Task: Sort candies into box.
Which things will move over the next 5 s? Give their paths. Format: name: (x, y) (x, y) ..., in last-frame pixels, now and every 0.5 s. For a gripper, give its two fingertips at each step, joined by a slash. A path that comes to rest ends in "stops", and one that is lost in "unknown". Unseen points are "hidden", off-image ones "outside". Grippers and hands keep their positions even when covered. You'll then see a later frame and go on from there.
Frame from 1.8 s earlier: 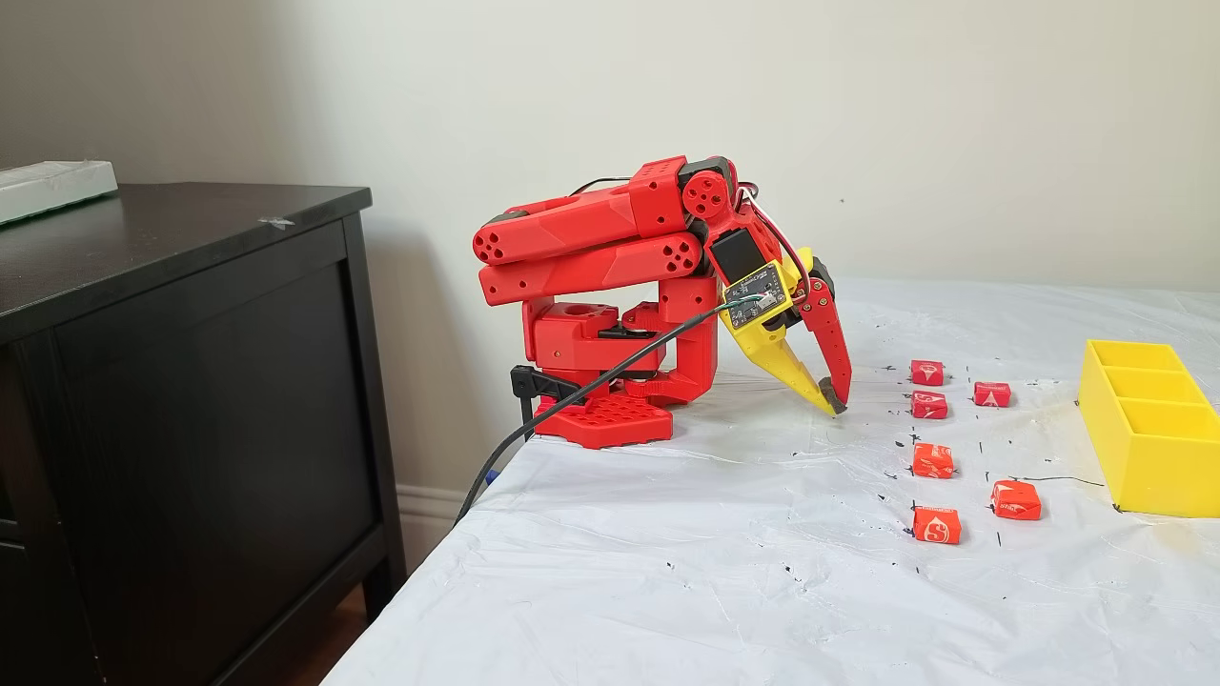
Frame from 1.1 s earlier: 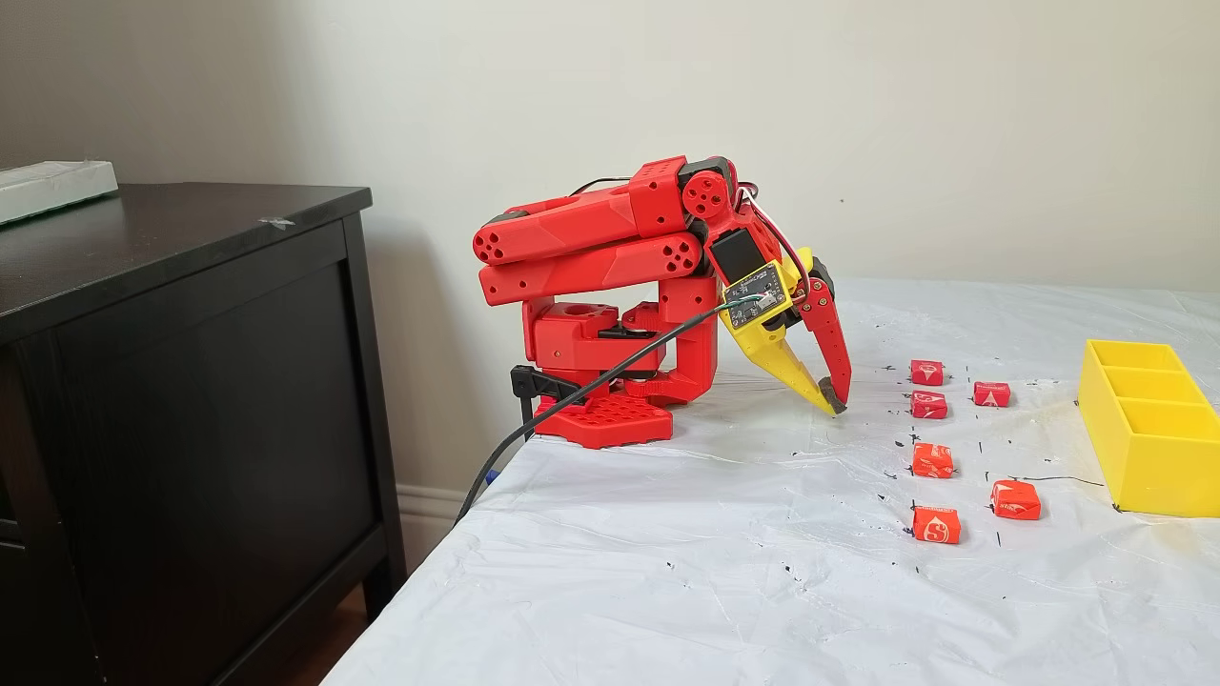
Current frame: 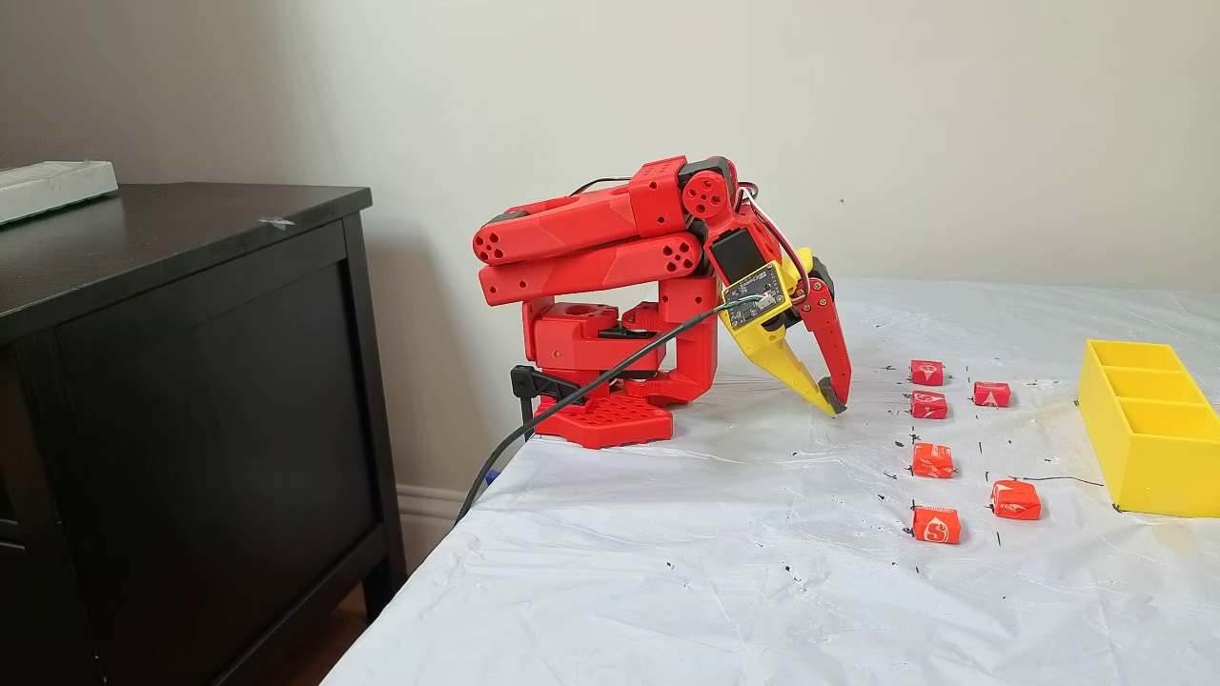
yellow and red gripper: (835, 415)/(843, 410) (835, 415)/(851, 406) (835, 414)/(860, 403) (843, 293)/(856, 285) (863, 238)/(873, 232) (888, 242)/(898, 240) (902, 288)/(943, 286) (891, 317)/(982, 314) (882, 348)/(976, 346) (881, 367)/(976, 365) (887, 370)/(983, 367)

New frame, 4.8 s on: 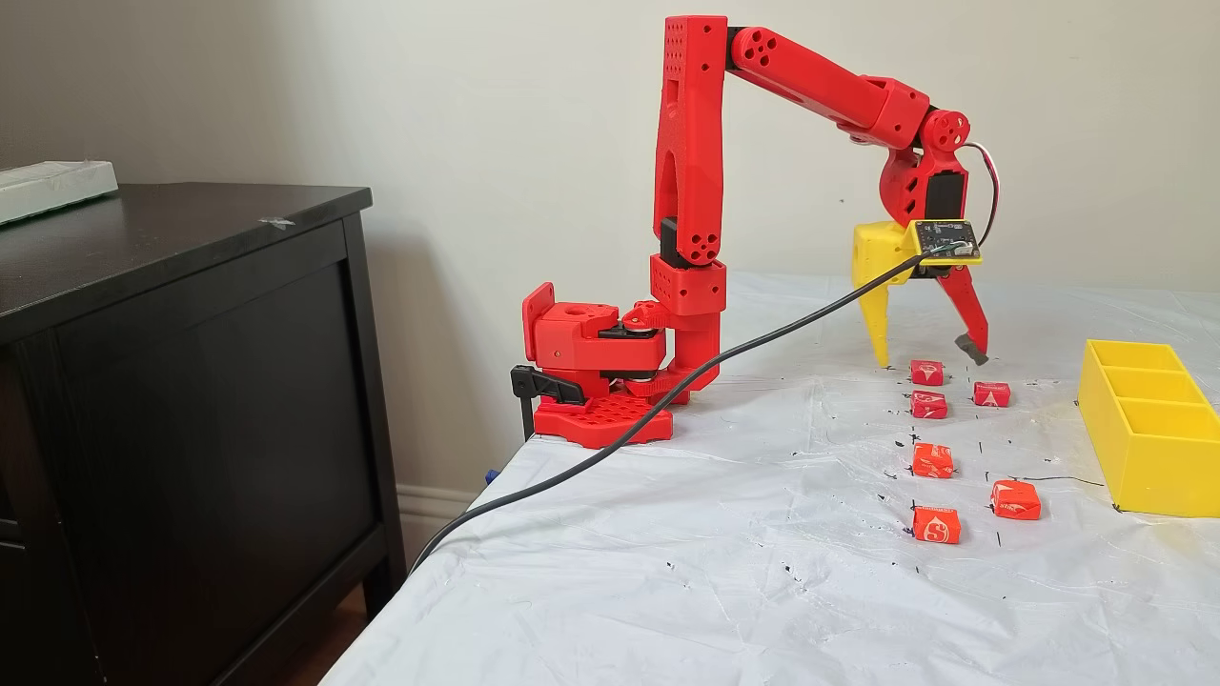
red wrapped candy: (926, 373) (926, 373) (926, 373) (926, 373) (953, 319) (1085, 292) (1124, 327) (1136, 320) (1127, 345) hidden hidden
yellow and red gripper: (884, 368)/(982, 364) (891, 374)/(985, 371) (898, 379)/(980, 378) (905, 379)/(945, 379) (936, 330)/(974, 327) (1068, 306)/(1111, 295) (1109, 343)/(1151, 330) (1118, 335)/(1163, 319) (1108, 351)/(1165, 330) (1098, 349)/(1186, 307) (1044, 347)/(1058, 345)

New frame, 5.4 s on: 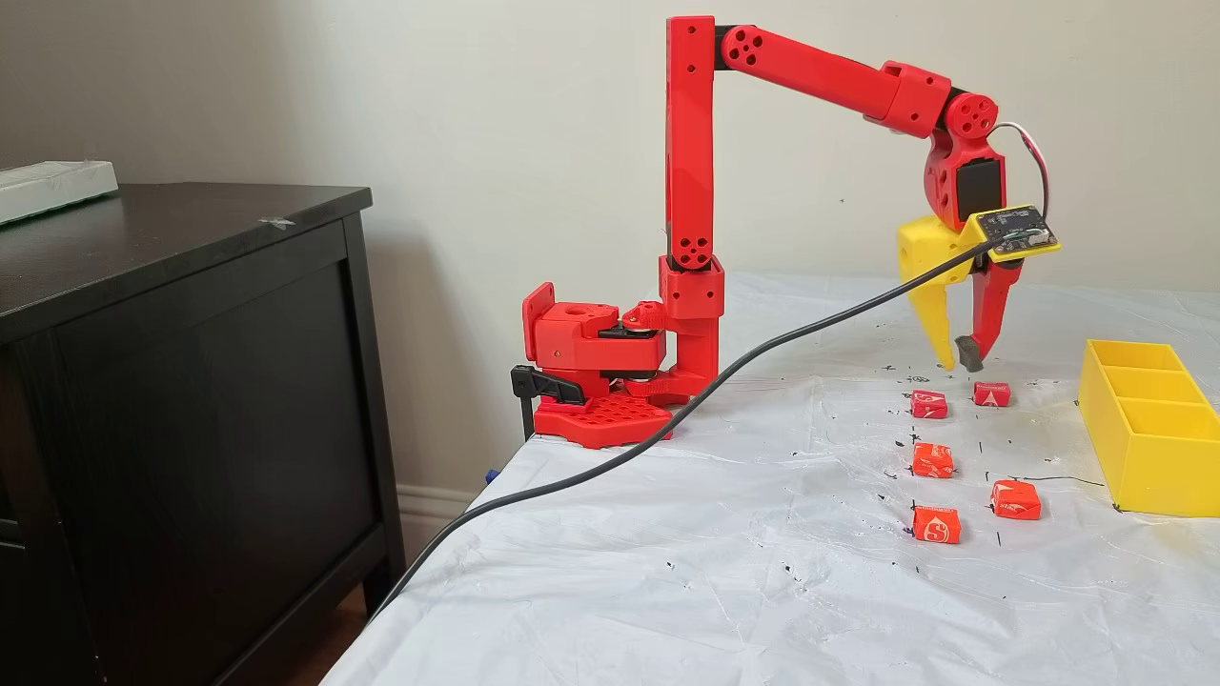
red wrapped candy: (991, 394) (991, 394) (991, 394) (1009, 368) (1032, 336) (1054, 303) (1148, 324) (1146, 343) hidden hidden hidden
yellow and red gripper: (949, 370)/(974, 370) (952, 377)/(1004, 372) (954, 385)/(1033, 375) (977, 366)/(1050, 355) (1005, 340)/(1063, 329) (1033, 314)/(1077, 303) (1125, 332)/(1174, 318) (1123, 351)/(1172, 341) (1122, 350)/(1218, 306) (1068, 346)/(1140, 309) (946, 343)/(963, 341)

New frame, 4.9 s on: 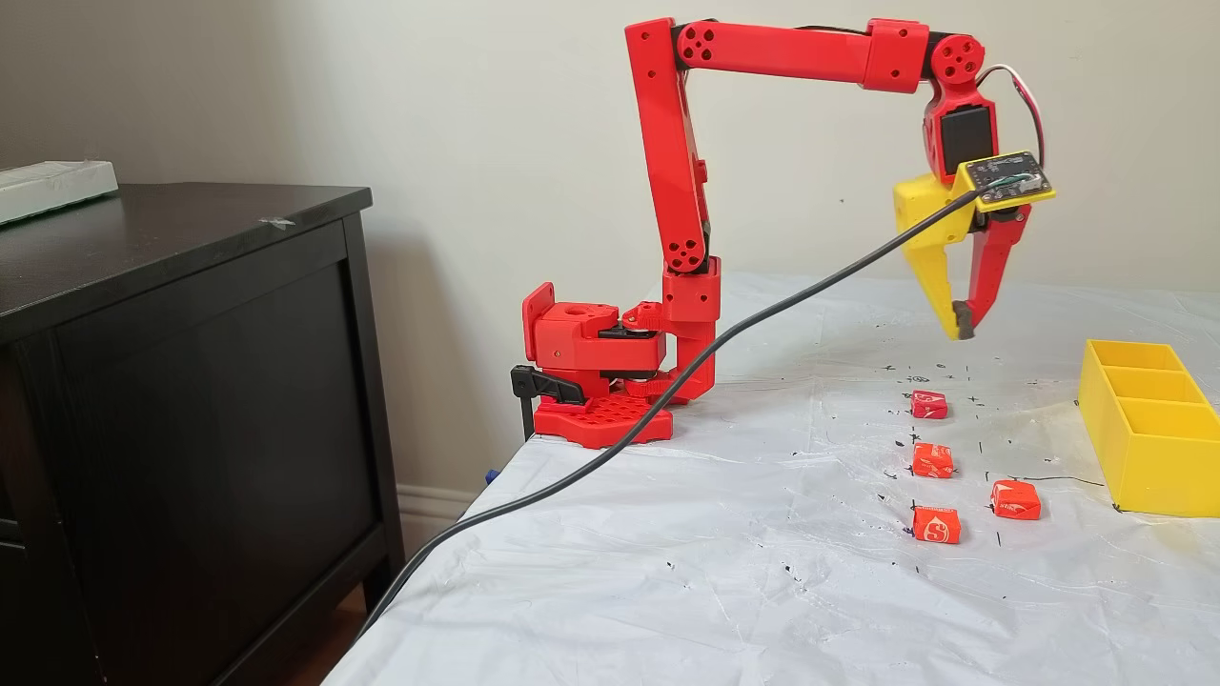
red wrapped candy: (928, 404) (928, 404) (928, 404) (928, 404) (928, 404) (925, 404) (1043, 315) (1112, 334) (1167, 370) hidden hidden
yellow and red gripper: (955, 339)/(966, 337) (904, 361)/(958, 359) (894, 374)/(990, 365) (890, 396)/(981, 395) (897, 410)/(978, 411) (903, 412)/(948, 414) (1024, 329)/(1071, 319) (1093, 349)/(1143, 338) (1148, 385)/(1200, 371) (1154, 387)/(1213, 339) (1150, 389)/(1218, 322)

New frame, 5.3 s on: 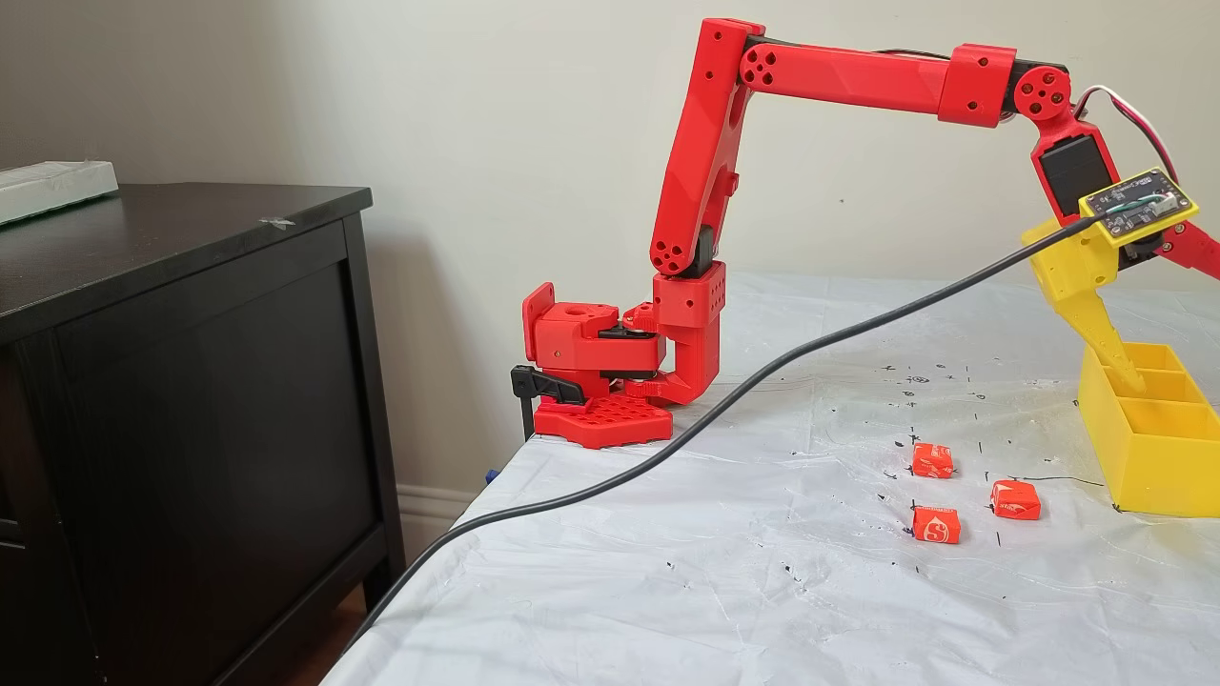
orange wrapped candy: (932, 461) (932, 461) (932, 461) (932, 461) (932, 461) (932, 461) (932, 461) (932, 461) (950, 461) (975, 377) (1020, 343)
yellow and red gripper: (1142, 389)/(1218, 322) (1051, 390)/(1131, 348) (960, 392)/(1043, 375) (899, 399)/(996, 397) (883, 419)/(1007, 419) (881, 443)/(1005, 449) (891, 460)/(1005, 469) (900, 468)/(1002, 480) (925, 470)/(986, 479) (953, 390)/(1003, 390) (1000, 357)/(1048, 352)

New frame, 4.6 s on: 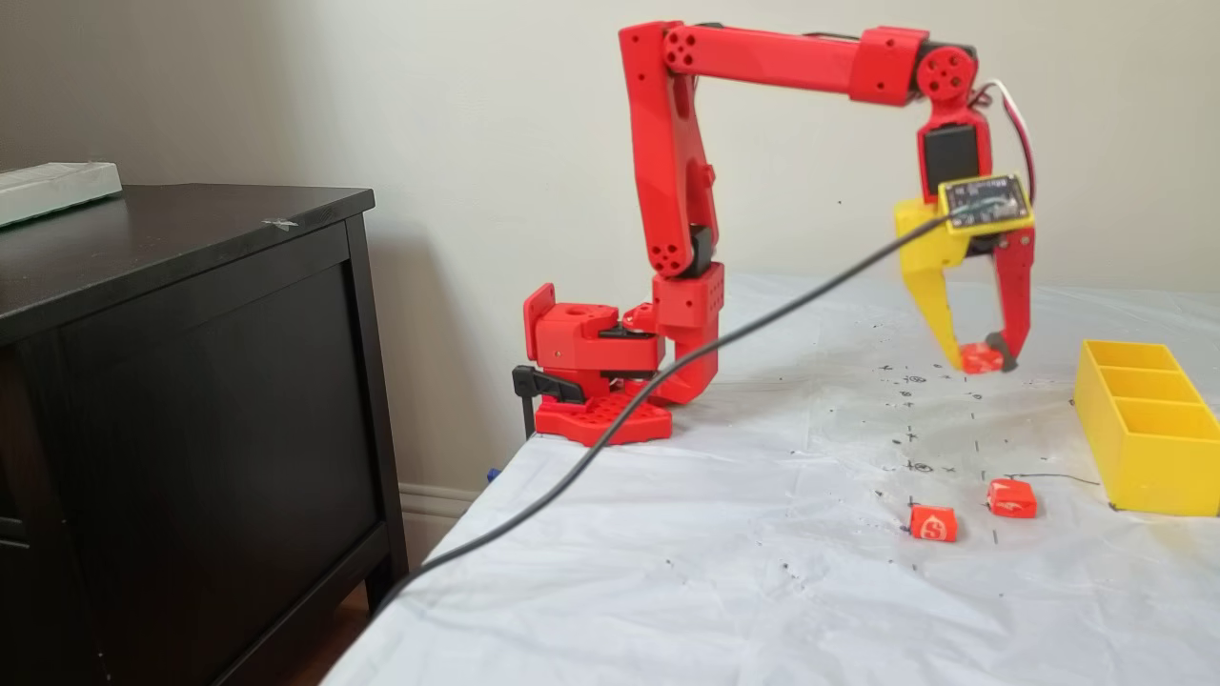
orange wrapped candy: (980, 356) (1029, 340) (1079, 324) (1120, 314) (1125, 329) (1136, 341) hidden hidden hidden hidden hidden
yellow and red gripper: (959, 370)/(1008, 368) (1011, 354)/(1058, 348) (1062, 338)/(1108, 328) (1104, 329)/(1148, 316) (1108, 341)/(1156, 326) (1106, 341)/(1178, 315) (1093, 340)/(1176, 300) (1034, 342)/(1046, 340) (984, 400)/(997, 400) (983, 429)/(1043, 431) (978, 444)/(1088, 444)

